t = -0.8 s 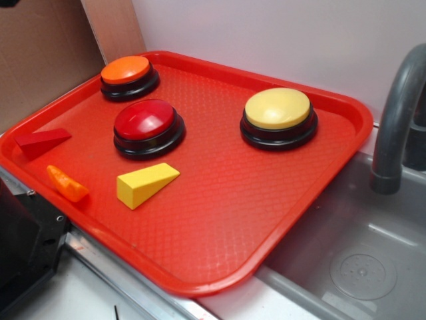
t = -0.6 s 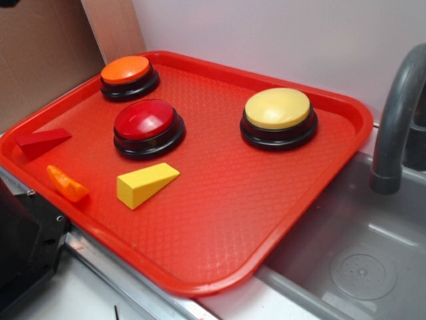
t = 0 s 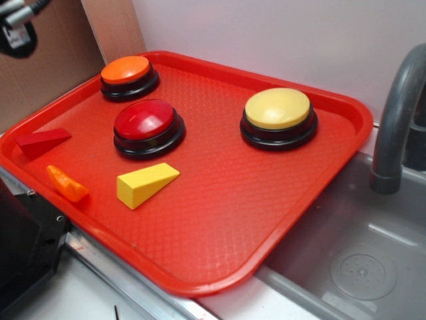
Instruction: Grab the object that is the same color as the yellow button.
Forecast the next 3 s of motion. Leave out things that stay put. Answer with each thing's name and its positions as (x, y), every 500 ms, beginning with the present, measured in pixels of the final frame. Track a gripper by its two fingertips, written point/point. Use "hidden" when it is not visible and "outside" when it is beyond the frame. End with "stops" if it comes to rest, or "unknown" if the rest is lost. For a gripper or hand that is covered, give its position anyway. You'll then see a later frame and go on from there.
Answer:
yellow wedge block: (145, 185) (145, 185) (145, 185) (145, 185) (147, 186) (141, 171) (137, 162)
robot's right gripper: outside/(30, 50) (80, 103)/(119, 123) (107, 140)/(140, 160) (126, 166)/(156, 188) (131, 187)/(160, 212) (135, 188)/(159, 208) (114, 129)/(137, 146)

